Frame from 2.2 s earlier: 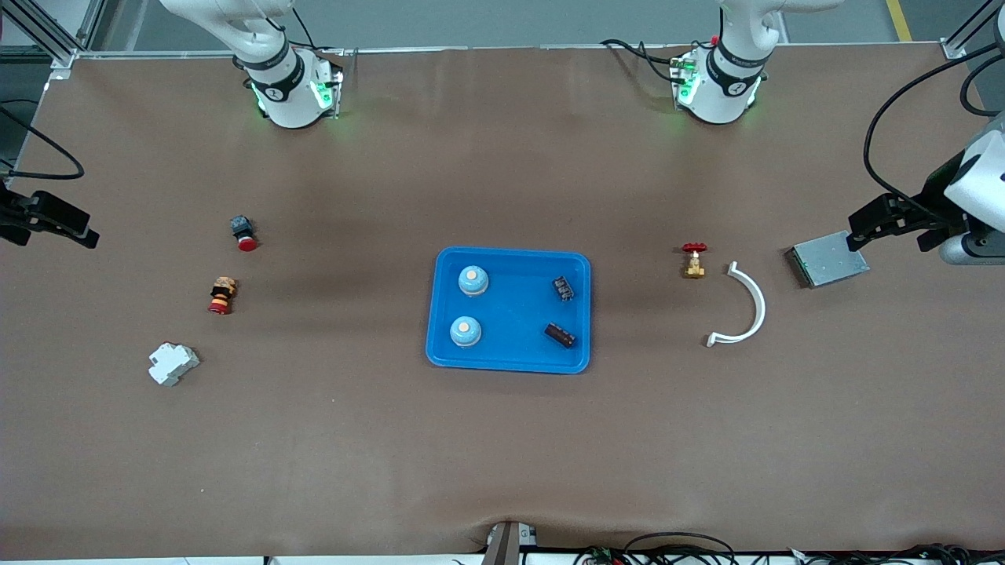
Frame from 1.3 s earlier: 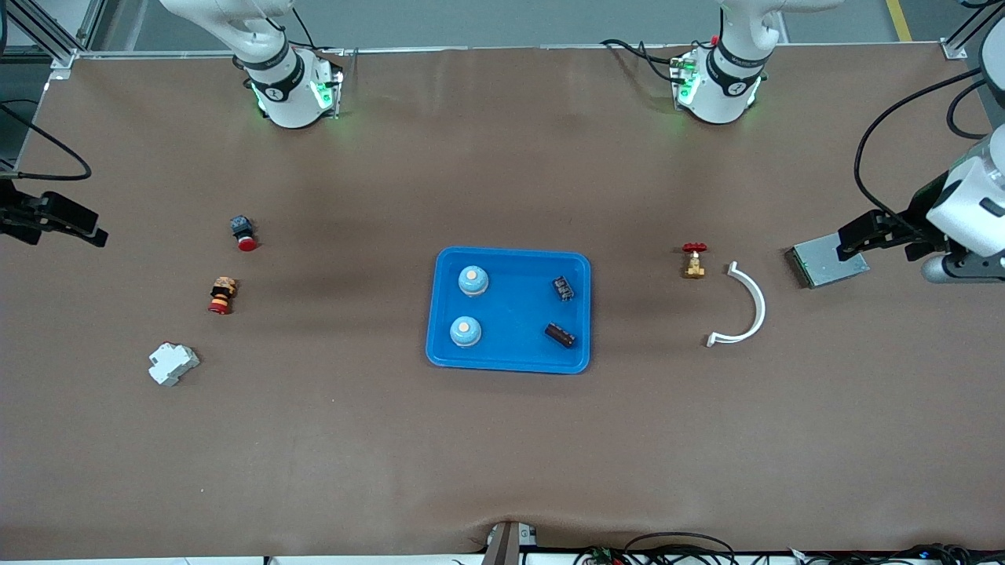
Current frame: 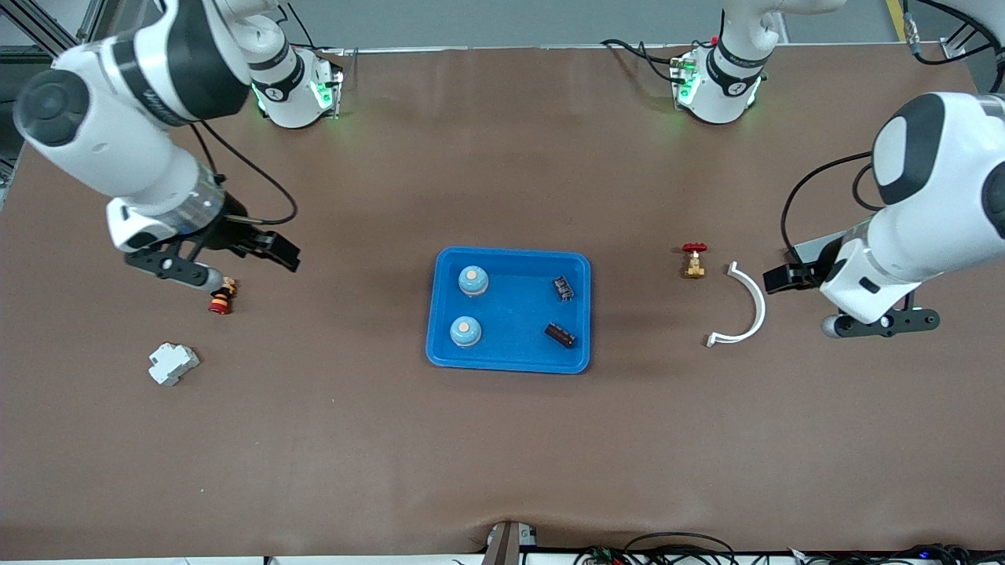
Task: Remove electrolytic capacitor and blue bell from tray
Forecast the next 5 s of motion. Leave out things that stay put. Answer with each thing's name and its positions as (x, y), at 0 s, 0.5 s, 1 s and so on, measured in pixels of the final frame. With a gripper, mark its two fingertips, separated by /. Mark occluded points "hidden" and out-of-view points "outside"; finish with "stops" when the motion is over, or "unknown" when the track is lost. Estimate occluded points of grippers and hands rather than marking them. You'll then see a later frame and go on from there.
blue bell: (473, 281) (473, 281) (473, 281) (473, 281) (473, 281) (473, 281) (473, 281) (473, 281) (473, 281) (457, 284) (368, 299)
robot's left gripper: (769, 289)/(824, 283) (712, 303)/(762, 285) (646, 329)/(683, 298) (600, 349)/(627, 313) (561, 347)/(584, 311) (559, 357)/(580, 322) (551, 353)/(573, 320) stops
robot's right gripper: (247, 252)/(294, 265) (319, 255)/(362, 271) (380, 272)/(420, 289) (410, 273)/(448, 289) (427, 273)/(463, 289) (445, 273)/(480, 290) (449, 274)/(484, 291) (454, 271)/(489, 288) (462, 277)/(486, 287) (450, 280)/(476, 289) (350, 294)/(381, 300)

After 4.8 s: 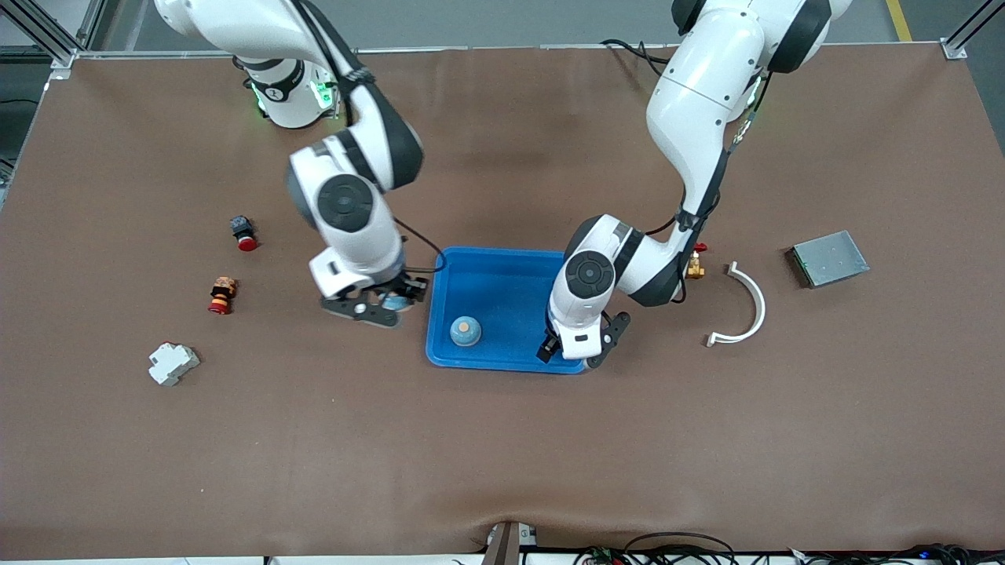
blue bell: (399, 297) (310, 304) (250, 312) (240, 320) (245, 324) (249, 328) (250, 329) (251, 331) (251, 333) hidden hidden
long dark brown electrolytic capacitor: (561, 336) (557, 341) (558, 345) (572, 359) (641, 346) (709, 333) (735, 329) (755, 327) (774, 325) stops
robot's left gripper: (551, 347)/(573, 315) (558, 342)/(566, 330) (557, 347)/(565, 335) (577, 365)/(585, 352) (624, 350)/(637, 339) (712, 337)/(728, 330) (750, 331)/(766, 328) (771, 326)/(787, 325) (775, 324)/(791, 324) (771, 322)/(786, 323) (781, 320)/(797, 321)
robot's right gripper: (381, 291)/(411, 298) (289, 299)/(321, 302) (232, 313)/(263, 312) (223, 321)/(251, 319) (229, 322)/(257, 320) (232, 327)/(259, 325) (236, 333)/(263, 331) (225, 337)/(264, 334) (223, 346)/(266, 344) (322, 333)/(365, 343) (375, 326)/(415, 342)

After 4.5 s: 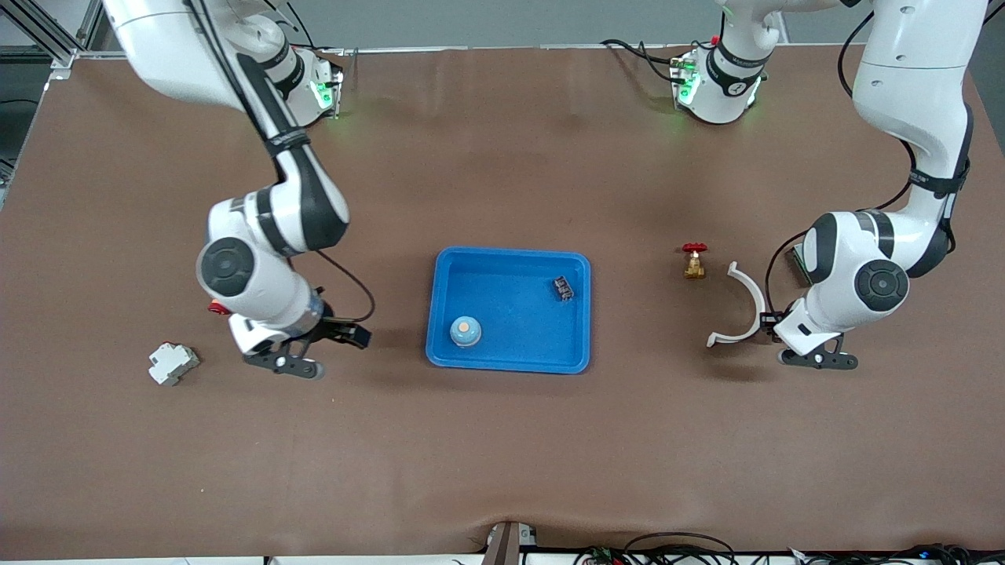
blue bell: (465, 331) (465, 331) (465, 331) (465, 331) (465, 331) (465, 332) (457, 337) (418, 351) (363, 363) (301, 372) (257, 379)
robot's left gripper: (771, 322)/(786, 323) (781, 320)/(797, 321) (779, 319)/(794, 320) (779, 319)/(794, 320) (772, 322)/(813, 324) (776, 326)/(821, 328) (764, 322)/(810, 320) (730, 318)/(775, 306) (675, 317)/(717, 297) (609, 311)/(646, 285) (579, 316)/(610, 287)
robot's right gripper: (319, 334)/(362, 343) (373, 327)/(413, 342) (412, 323)/(450, 341) (436, 319)/(472, 338) (440, 320)/(476, 340) (452, 324)/(477, 338) (449, 328)/(472, 341) (407, 342)/(433, 354) (350, 356)/(379, 364) (284, 371)/(314, 374) (238, 382)/(268, 380)

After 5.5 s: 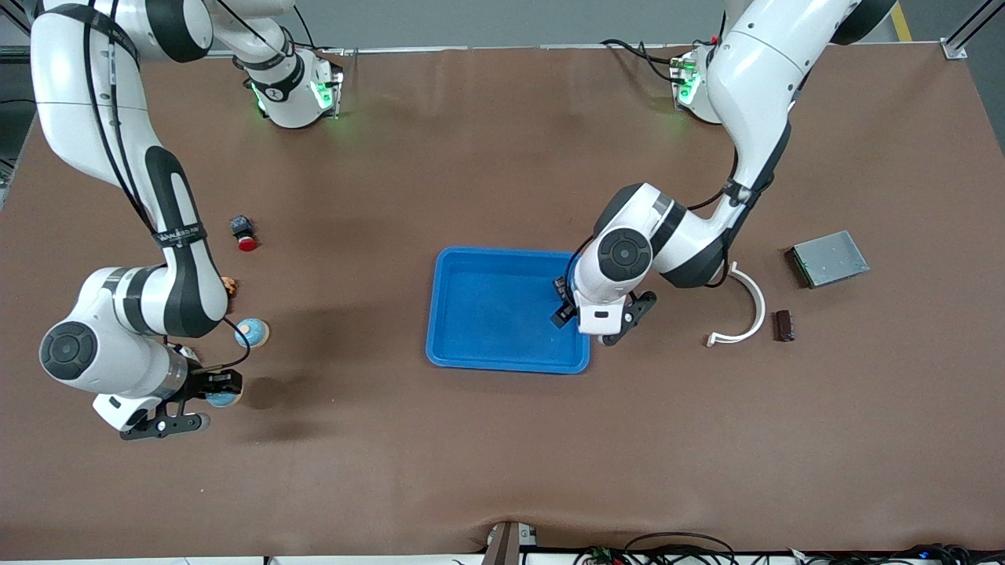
robot's left gripper: (564, 312)/(593, 282) (556, 312)/(583, 282) (548, 306)/(576, 276) (552, 306)/(579, 277) (548, 303)/(575, 274) (546, 299)/(573, 271) (547, 298)/(571, 275) (554, 293)/(564, 283) (558, 302)/(568, 291) (579, 313)/(592, 304) (640, 315)/(655, 309)
robot's right gripper: (205, 394)/(236, 389) (202, 399)/(233, 394) (216, 400)/(244, 395) (214, 399)/(242, 394) (209, 400)/(237, 396) (218, 401)/(246, 396) (217, 402)/(245, 397) (214, 402)/(241, 398) (205, 403)/(246, 396) (200, 407)/(242, 399) (175, 394)/(221, 388)

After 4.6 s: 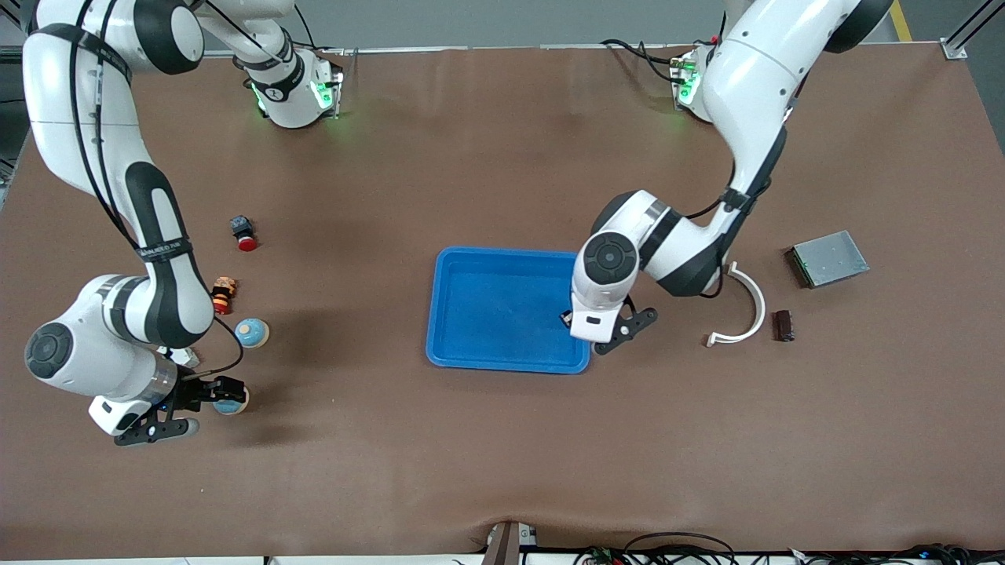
short black electrolytic capacitor: hidden hidden (702, 300) (711, 300) (718, 303) (718, 304) (714, 303) hidden hidden hidden (733, 312)
robot's left gripper: (584, 313)/(597, 303) (647, 314)/(662, 308) (706, 299)/(722, 296) (721, 301)/(737, 300) (728, 304)/(744, 304) (726, 305)/(741, 305) (721, 304)/(737, 304) (718, 305)/(741, 305) (714, 308)/(755, 308) (721, 315)/(763, 314) (744, 312)/(788, 311)
robot's right gripper: (199, 407)/(242, 398) (168, 392)/(216, 385) (117, 341)/(173, 335) (66, 312)/(128, 310) (8, 258)/(75, 259) (13, 221)/(79, 223) (42, 221)/(105, 222) (46, 217)/(108, 219) stops

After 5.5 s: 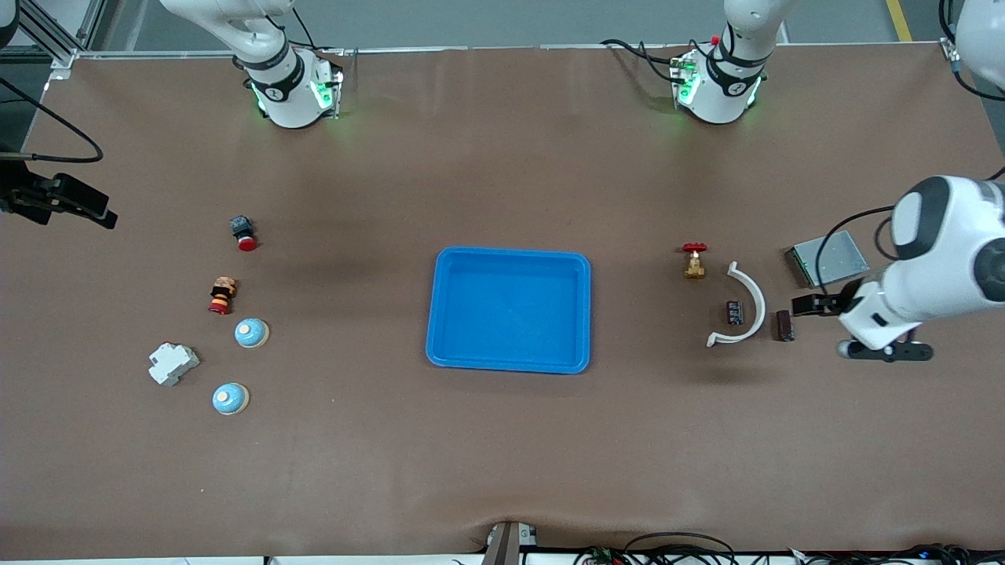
robot's left gripper: (795, 306)/(842, 306) (849, 303)/(901, 301) (882, 301)/(940, 298) (896, 307)/(958, 304) (880, 300)/(942, 294) (867, 295)/(930, 288) (853, 271)/(916, 265) (841, 268)/(904, 264) (819, 264)/(883, 263) (839, 251)/(903, 250) (840, 251)/(905, 250)

